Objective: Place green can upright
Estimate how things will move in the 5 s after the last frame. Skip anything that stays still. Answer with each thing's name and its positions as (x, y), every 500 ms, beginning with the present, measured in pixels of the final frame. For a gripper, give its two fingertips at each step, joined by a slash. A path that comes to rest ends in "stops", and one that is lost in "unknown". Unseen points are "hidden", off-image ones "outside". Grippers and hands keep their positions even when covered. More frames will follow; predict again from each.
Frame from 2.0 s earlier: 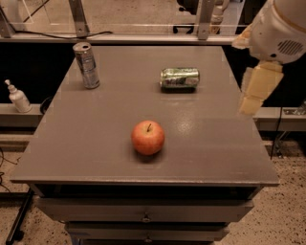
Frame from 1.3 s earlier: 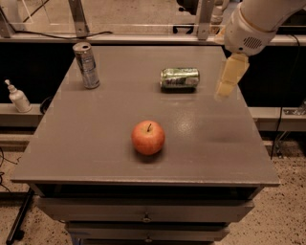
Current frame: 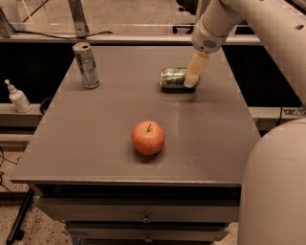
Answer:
green can: (179, 78) (179, 78) (179, 78) (179, 78) (179, 78) (179, 78) (179, 78) (182, 77) (185, 74) (195, 64) (205, 55)
robot gripper: (188, 86)/(195, 45) (181, 88)/(188, 51) (176, 90)/(184, 55) (175, 94)/(182, 58) (170, 95)/(178, 58) (164, 94)/(172, 60) (160, 91)/(167, 65) (162, 89)/(168, 66) (164, 85)/(171, 63) (172, 70)/(179, 51) (181, 56)/(186, 39)

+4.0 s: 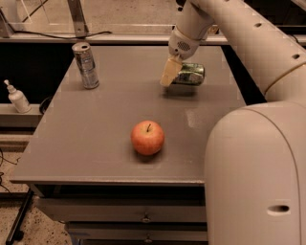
green can: (185, 74) (195, 64) (205, 55) (216, 49) (229, 54) (233, 53) (233, 55) (233, 57) (234, 61) (231, 76) (227, 88)
robot gripper: (164, 85)/(171, 63) (172, 70)/(179, 51) (181, 56)/(186, 39) (193, 46)/(198, 30) (212, 47)/(215, 31) (218, 46)/(221, 30) (222, 45)/(226, 30) (224, 45)/(230, 31) (228, 47)/(235, 34) (226, 64)/(233, 50) (223, 77)/(230, 63)

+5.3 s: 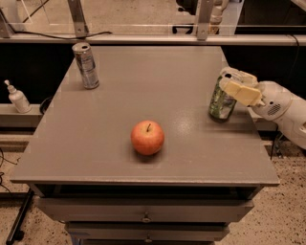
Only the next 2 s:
robot gripper: (220, 83)/(228, 69) (222, 85)/(229, 71) (223, 88)/(230, 73) (229, 94)/(232, 67) (234, 100)/(233, 62)

